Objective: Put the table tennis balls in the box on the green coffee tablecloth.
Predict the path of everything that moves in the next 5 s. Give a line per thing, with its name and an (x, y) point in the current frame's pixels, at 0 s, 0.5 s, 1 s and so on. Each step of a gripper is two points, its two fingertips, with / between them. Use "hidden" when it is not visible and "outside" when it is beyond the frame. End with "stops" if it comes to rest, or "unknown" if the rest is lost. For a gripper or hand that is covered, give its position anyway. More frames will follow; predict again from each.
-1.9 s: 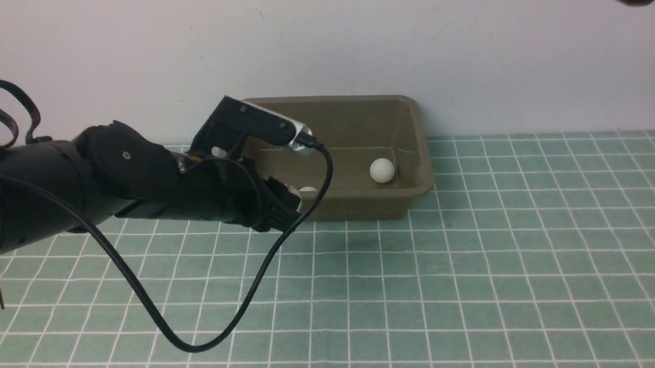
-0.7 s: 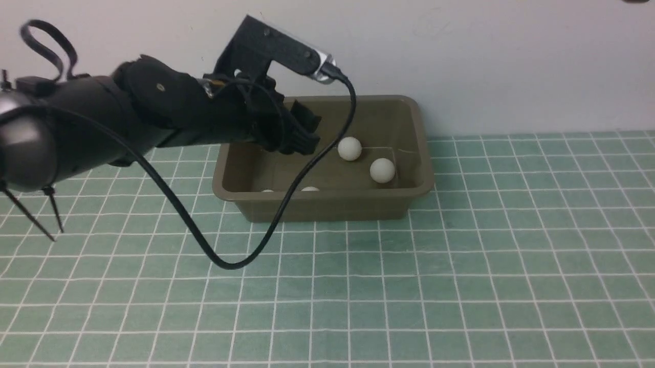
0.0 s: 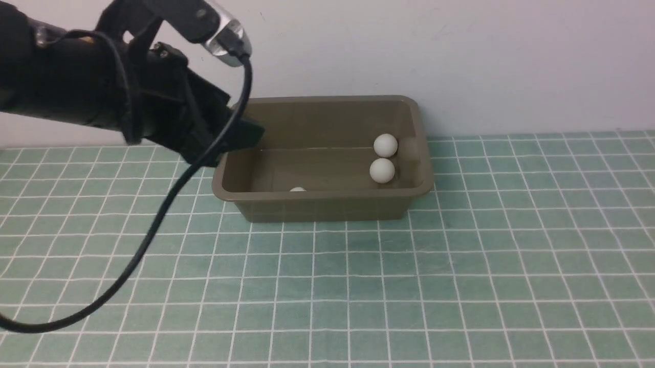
robot's left gripper: (208, 109)/(235, 136) (108, 114)/(146, 136) (111, 109)/(150, 130) (112, 106)/(150, 128) (112, 106)/(151, 128) (116, 105)/(155, 125) (120, 101)/(159, 121) (125, 101)/(164, 120) (160, 88)/(198, 98) (157, 94)/(196, 105) (59, 252)/(105, 271)

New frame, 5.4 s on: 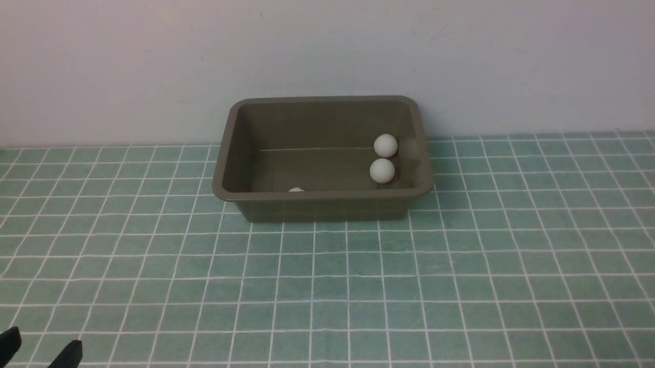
robot's left gripper: (26, 335)/(75, 347) (26, 365)/outside outside outside outside stops

